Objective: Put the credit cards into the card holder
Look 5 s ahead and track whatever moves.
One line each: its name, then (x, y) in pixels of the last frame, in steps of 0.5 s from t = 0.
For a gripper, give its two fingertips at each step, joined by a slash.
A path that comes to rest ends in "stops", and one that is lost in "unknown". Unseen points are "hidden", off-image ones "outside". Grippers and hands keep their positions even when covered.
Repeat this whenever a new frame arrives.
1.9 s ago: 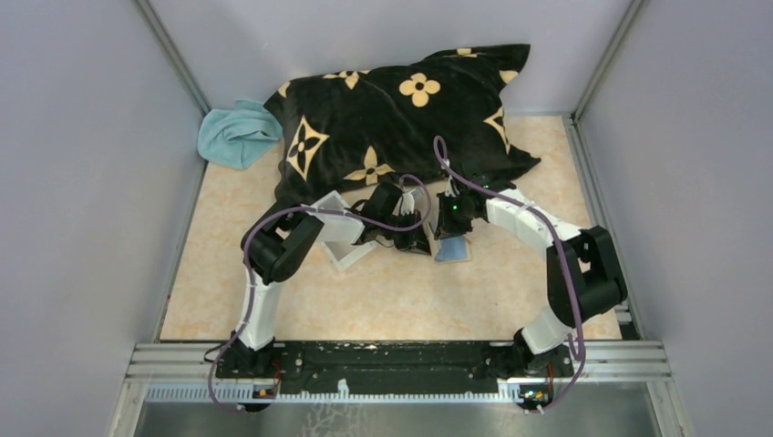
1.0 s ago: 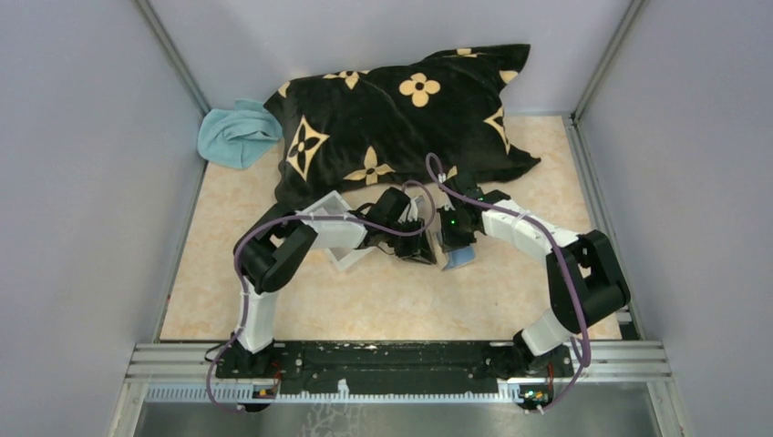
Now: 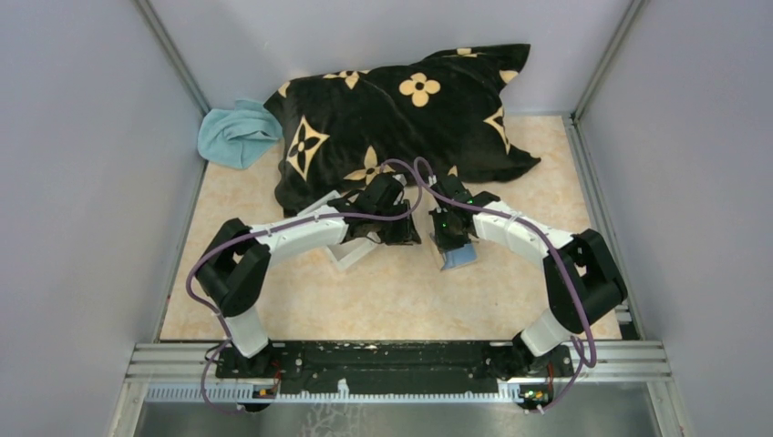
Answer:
blue and beige card holder: (453, 251) (453, 251) (453, 251) (453, 252) (452, 253) (450, 255) (448, 256) (447, 257) (443, 261) (441, 264) (439, 265)
robot's right gripper: (442, 250)/(442, 250) (441, 250)/(441, 250) (440, 251)/(441, 251) (440, 251)/(441, 251) (443, 253)/(443, 253) (450, 253)/(450, 253) (454, 241)/(454, 241) (457, 253)/(458, 253) (452, 251)/(452, 251) (450, 260)/(451, 260) (449, 259)/(450, 259)

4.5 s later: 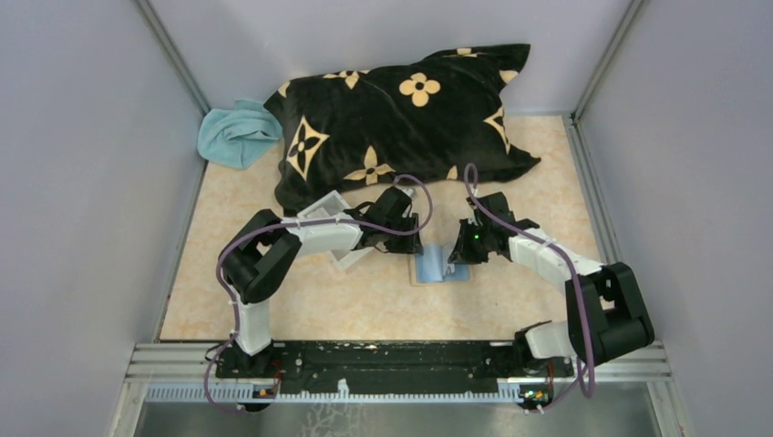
robot's left gripper: (414, 252)/(422, 252) (404, 254)/(416, 255) (399, 258)/(411, 258) (399, 260)/(409, 260) (401, 261)/(409, 261) (403, 262)/(409, 262) (405, 262)/(410, 263) (406, 263)/(411, 263) (401, 262)/(407, 262) (389, 263)/(395, 264) (393, 264)/(395, 264)

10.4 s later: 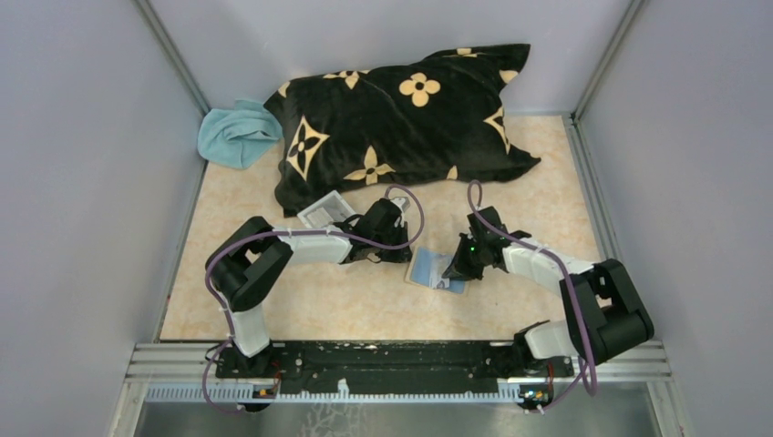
blue and beige card holder: (437, 270) (438, 270) (438, 270) (441, 271) (449, 272) (456, 274) stops
robot's left gripper: (409, 264)/(409, 264) (412, 266)/(412, 266) (413, 267)/(413, 267) (412, 267)/(413, 267) (411, 265)/(414, 266) (405, 268)/(410, 268) (398, 280)/(399, 280) (407, 293)/(407, 293) (417, 290)/(417, 290) (423, 286)/(423, 286) (424, 286)/(424, 286)
robot's right gripper: (446, 276)/(446, 276) (444, 273)/(444, 274) (439, 272)/(439, 272) (428, 268)/(437, 273) (434, 271)/(448, 276) (440, 271)/(460, 275) (445, 268)/(459, 270) (448, 264)/(459, 267) (459, 261)/(460, 261) (461, 269)/(462, 269) (458, 269)/(458, 269)

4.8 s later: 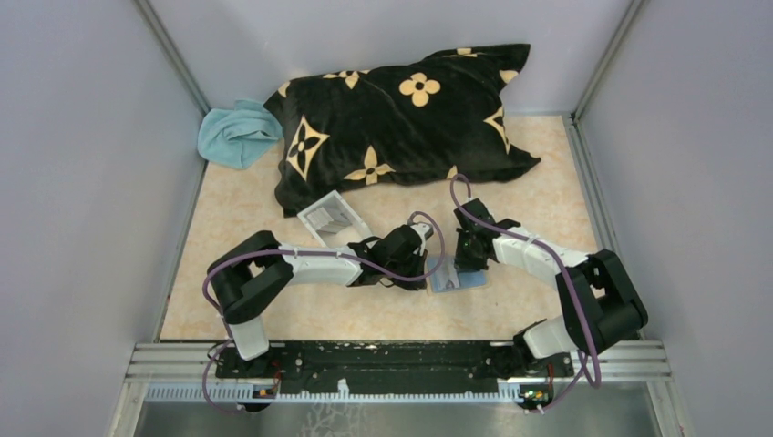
robot's left gripper: (424, 286)/(424, 286) (425, 286)/(425, 286) (425, 285)/(425, 285) (399, 284)/(404, 285) (368, 239)/(401, 243) (338, 227)/(367, 219) (294, 254)/(322, 233) (282, 250)/(307, 229) (286, 254)/(310, 235) stops
robot's right gripper: (459, 269)/(459, 269) (455, 270)/(456, 270) (448, 272)/(449, 272) (442, 242)/(452, 242) (421, 168)/(437, 164) (367, 155)/(390, 146) (319, 189)/(339, 178) (319, 219)/(336, 208) (323, 221)/(339, 212) (323, 220)/(335, 214) (323, 220)/(332, 216)

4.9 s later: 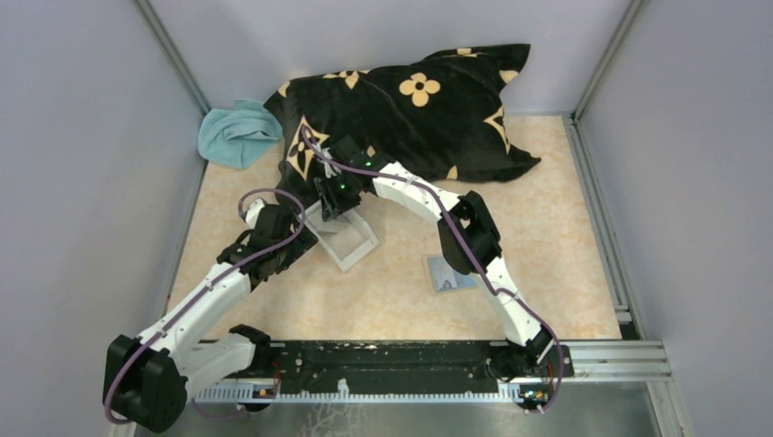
grey credit card with black stripe: (333, 218) (332, 217) (333, 216) (335, 213) (343, 206) (371, 203) (400, 233) (385, 242) (382, 244) (400, 246) (419, 249)
robot's left gripper: (291, 255)/(313, 236) (293, 257)/(315, 239) (294, 257)/(315, 238) (294, 257)/(316, 237) (294, 247)/(317, 228) (319, 209)/(344, 202) (358, 213)/(372, 218) (375, 231)/(380, 236) (378, 240)/(378, 240) (379, 238)/(379, 238) (416, 242)/(416, 242)
robot's right gripper: (323, 220)/(333, 216) (321, 219)/(329, 216) (324, 217)/(330, 214) (331, 208)/(333, 207) (344, 200)/(344, 200) (375, 199)/(376, 199) (409, 225)/(409, 225) (396, 233)/(396, 233) (391, 234)/(391, 234) (398, 230)/(411, 229) (451, 225)/(476, 227)

